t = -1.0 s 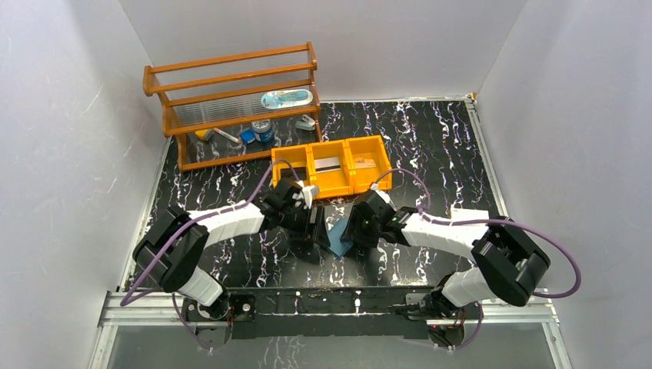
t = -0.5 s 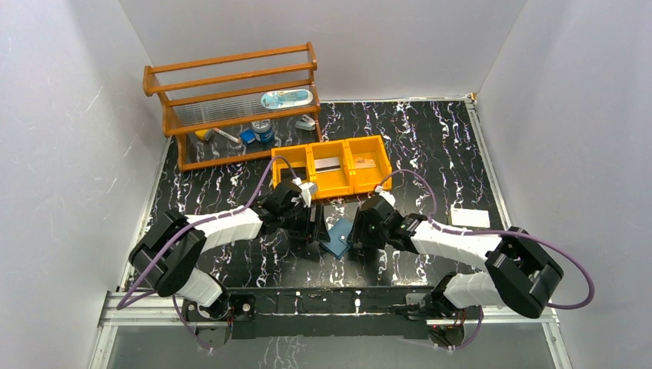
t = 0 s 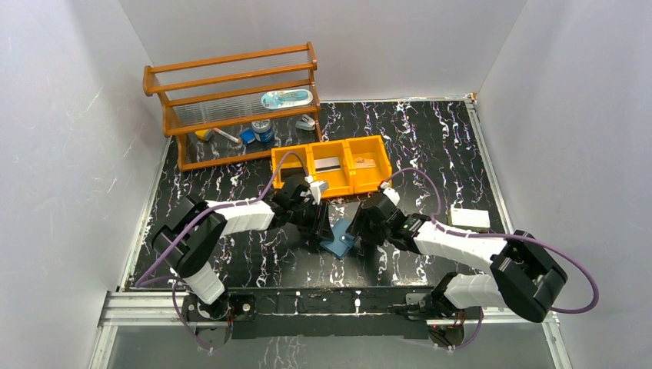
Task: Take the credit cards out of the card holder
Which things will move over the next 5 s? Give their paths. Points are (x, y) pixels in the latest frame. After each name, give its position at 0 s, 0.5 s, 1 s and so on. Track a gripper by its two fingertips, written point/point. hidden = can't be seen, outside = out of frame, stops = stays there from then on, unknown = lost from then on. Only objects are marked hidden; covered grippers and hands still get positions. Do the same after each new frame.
left gripper: (317, 243)/(332, 240) (310, 262)/(324, 253) (301, 260)/(315, 249) (294, 238)/(307, 224) (283, 239)/(293, 225) (278, 241)/(287, 227) (279, 242)/(288, 229) (285, 244)/(296, 233) (295, 243)/(307, 236) (307, 242)/(321, 240) (311, 241)/(325, 240)
right gripper: (347, 233)/(358, 244) (336, 231)/(350, 241) (333, 234)/(347, 242) (329, 233)/(340, 240) (311, 222)/(322, 236) (299, 224)/(312, 234) (303, 225)/(316, 236) (324, 232)/(334, 242) (341, 242)/(348, 249) (344, 243)/(350, 249) (351, 243)/(356, 251)

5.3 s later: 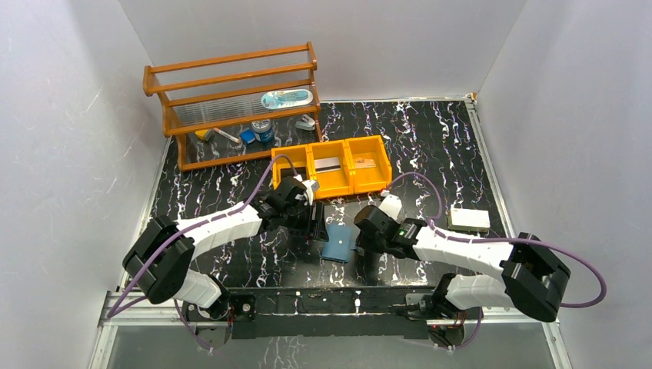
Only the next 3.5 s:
blue card holder: (337, 244) (336, 243) (330, 241) (323, 239) (317, 238) (311, 239) (306, 240) (303, 241)
left gripper: (314, 240)/(328, 240) (315, 239)/(329, 240) (307, 235)/(319, 232) (300, 232)/(309, 224) (296, 230)/(304, 221) (296, 233)/(305, 224) (297, 235)/(307, 228) (297, 236)/(308, 230)
right gripper: (356, 243)/(360, 252) (355, 245)/(360, 252) (345, 239)/(350, 245) (335, 233)/(340, 238) (330, 230)/(334, 234) stops

